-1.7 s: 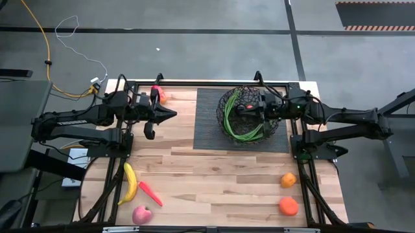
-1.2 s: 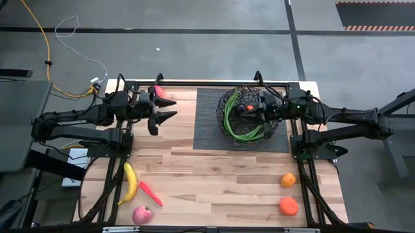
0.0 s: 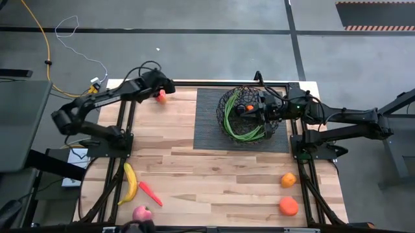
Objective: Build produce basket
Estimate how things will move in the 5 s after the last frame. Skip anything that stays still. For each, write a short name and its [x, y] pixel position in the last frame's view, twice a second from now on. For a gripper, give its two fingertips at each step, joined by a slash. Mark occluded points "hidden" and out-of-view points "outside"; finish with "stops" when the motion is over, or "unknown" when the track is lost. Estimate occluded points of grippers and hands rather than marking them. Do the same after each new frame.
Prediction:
red-yellow mango: [160, 95] [160, 95] [160, 95] [161, 89] [169, 79] [177, 96] [185, 121] [188, 119] stops
robot's left gripper: [155, 90]/[167, 88] [154, 97]/[166, 93] [154, 99]/[165, 94] [158, 98]/[165, 96] [168, 72]/[174, 74] [179, 103]/[181, 109] [186, 119]/[187, 129] [189, 118]/[189, 128] stops
robot's right gripper: [240, 116]/[240, 116] [240, 117]/[240, 117] [240, 117]/[240, 117] [240, 117]/[240, 117] [240, 117]/[240, 117] [240, 115]/[240, 115] [240, 119]/[240, 119] [240, 119]/[240, 119] [229, 118]/[229, 114] [210, 124]/[211, 108] [192, 123]/[194, 105]

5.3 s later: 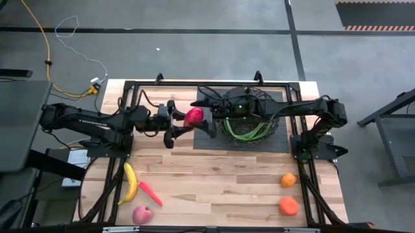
red-yellow mango: [193, 119] [193, 118] [193, 118] [196, 119] [217, 118] [248, 114] [249, 113] [248, 114] [244, 115] [242, 116] [239, 117]
robot's left gripper: [194, 118]/[193, 127] [194, 117]/[194, 126] [194, 117]/[194, 126] [193, 116]/[193, 129] [179, 104]/[181, 118] [172, 105]/[172, 117] [172, 104]/[172, 117] [172, 112]/[172, 113] [173, 112]/[173, 112] stops
robot's right gripper: [189, 123]/[191, 106] [190, 122]/[191, 109] [191, 122]/[191, 111] [191, 122]/[192, 111] [217, 114]/[219, 103] [245, 114]/[247, 105] [248, 113]/[250, 104] [248, 114]/[250, 105] [242, 113]/[248, 107] [232, 115]/[240, 111] [230, 114]/[237, 111]

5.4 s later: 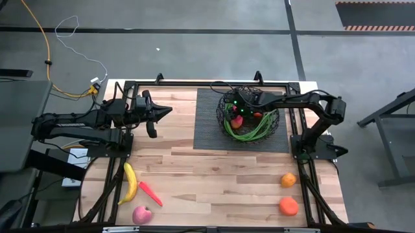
robot's right gripper: [230, 114]/[238, 111] [229, 114]/[240, 110] [233, 106]/[244, 101] [241, 121]/[245, 113] [240, 119]/[242, 104] [240, 120]/[241, 105] [243, 130]/[245, 120] [280, 170]/[293, 165] [282, 183]/[296, 179] stops

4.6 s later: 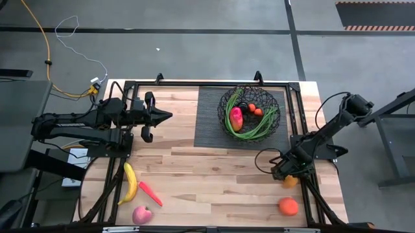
small yellow-orange fruit: [290, 181] [290, 181] [290, 182] [267, 169] [241, 138] [226, 104] [230, 105] [241, 106] [252, 106] [251, 110] [248, 112]
robot's left gripper: [172, 115]/[172, 115] [172, 115]/[172, 115] [172, 115]/[172, 115] [172, 115]/[172, 115] [176, 115]/[176, 115] [184, 107]/[184, 107] stops
robot's right gripper: [283, 181]/[298, 178] [284, 181]/[298, 179] [286, 181]/[297, 179] [264, 175]/[271, 171] [225, 132]/[228, 125] [225, 109]/[227, 97] [225, 109]/[227, 98] [225, 110]/[226, 98] [245, 111]/[252, 105] [245, 117]/[252, 112] [243, 117]/[250, 112]

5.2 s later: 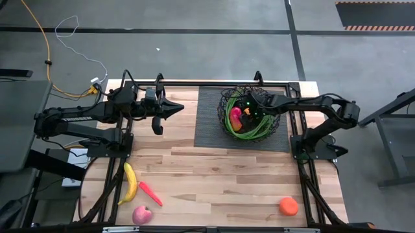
robot's right gripper: [243, 117]/[251, 112] [242, 117]/[251, 111] [245, 116]/[255, 107] [242, 113]/[250, 102] [233, 118]/[235, 102] [232, 121]/[234, 104] [232, 122]/[234, 104] [232, 122]/[234, 104] [239, 141]/[241, 129] [281, 196]/[294, 188] [282, 209]/[297, 201]

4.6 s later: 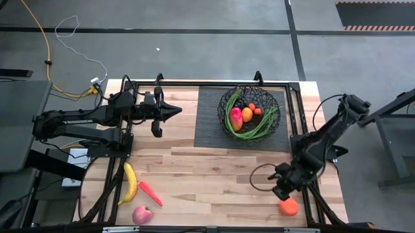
round orange: [289, 206] [289, 206] [289, 209] [290, 210] [273, 194] [228, 143] [219, 114] [226, 113] [230, 112] [241, 110] [257, 111]
robot's right gripper: [284, 200]/[298, 192] [283, 210]/[298, 201] [282, 215]/[296, 205] [283, 217]/[296, 207] [268, 206]/[275, 195] [218, 146]/[221, 135] [216, 119]/[217, 104] [228, 118]/[228, 104] [228, 118]/[228, 105] [235, 111]/[241, 101] [249, 121]/[259, 113]

